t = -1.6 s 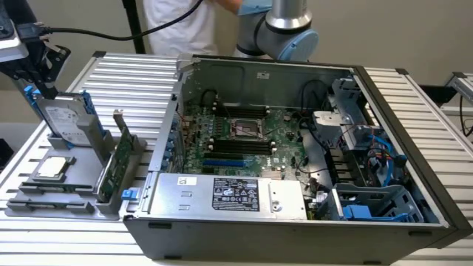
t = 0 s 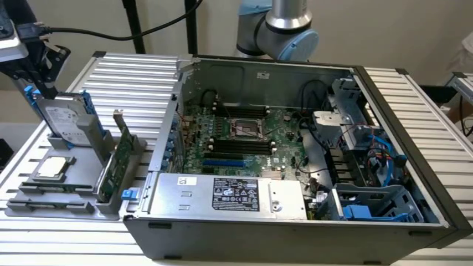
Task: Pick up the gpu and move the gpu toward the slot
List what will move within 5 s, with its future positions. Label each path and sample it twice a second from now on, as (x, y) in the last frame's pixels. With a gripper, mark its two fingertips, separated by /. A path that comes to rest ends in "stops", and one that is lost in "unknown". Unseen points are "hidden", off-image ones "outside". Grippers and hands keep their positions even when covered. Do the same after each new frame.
gripper: (51, 96)/(51, 96) (46, 87)/(46, 87) (48, 88)/(47, 88) (63, 100)/(63, 100) (65, 101)/(64, 101) (65, 101)/(64, 101) (65, 101)/(64, 101) (62, 96)/(61, 96) (56, 86)/(56, 86) (50, 75)/(50, 75) (49, 72)/(48, 72)

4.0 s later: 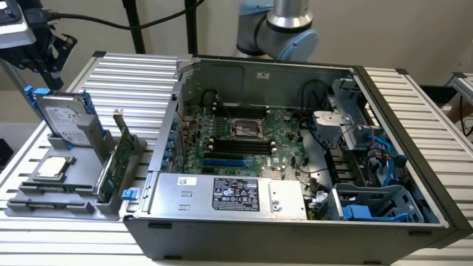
gripper: (56, 86)/(56, 86) (50, 75)/(50, 75) (49, 72)/(48, 72) (49, 72)/(48, 72) (46, 68)/(46, 68) (43, 62)/(43, 62) (47, 63)/(46, 63) (69, 67)/(69, 67) (115, 73)/(115, 73) (170, 78)/(170, 78) (202, 80)/(202, 80)

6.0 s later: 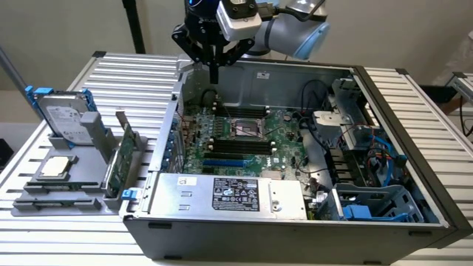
gripper: (214, 80)/(214, 80) (214, 80)/(214, 80) (214, 80)/(214, 80) (214, 80)/(214, 80) (214, 80)/(214, 80) (214, 80)/(213, 80) (202, 81)/(202, 81) (189, 81)/(189, 81) (176, 80)/(176, 80) (163, 80)/(163, 80) (152, 80)/(151, 80)

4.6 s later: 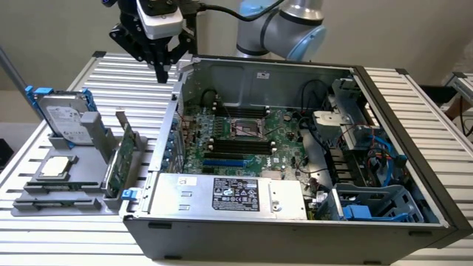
gripper: (161, 80)/(161, 80) (149, 80)/(149, 80) (137, 82)/(137, 82) (129, 86)/(129, 86) (123, 92)/(123, 92) (118, 96)/(117, 96) (112, 100)/(112, 100) (108, 103)/(108, 103) (101, 105)/(101, 105) (98, 107)/(97, 107) (95, 111)/(94, 111)

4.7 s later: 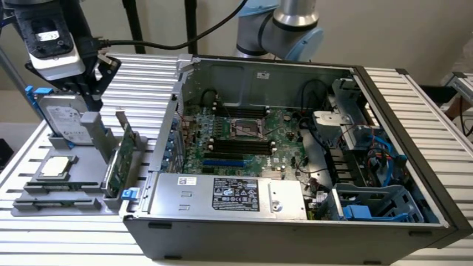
gripper: (97, 108)/(96, 108) (92, 113)/(92, 113) (87, 119)/(87, 119) (87, 120)/(87, 120) (87, 120)/(87, 120) (88, 120)/(87, 120) (93, 120)/(81, 119) (99, 122)/(76, 121) (101, 126)/(77, 125) (103, 129)/(80, 128) (105, 133)/(82, 132)

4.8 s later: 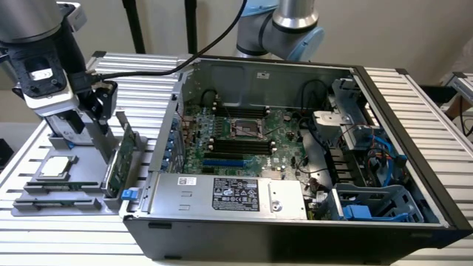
gripper: (104, 131)/(81, 130) (108, 135)/(85, 134) (112, 138)/(90, 137) (115, 142)/(94, 140) (117, 145)/(96, 143) (119, 148)/(98, 146) (120, 151)/(100, 149) (122, 154)/(102, 152) stops

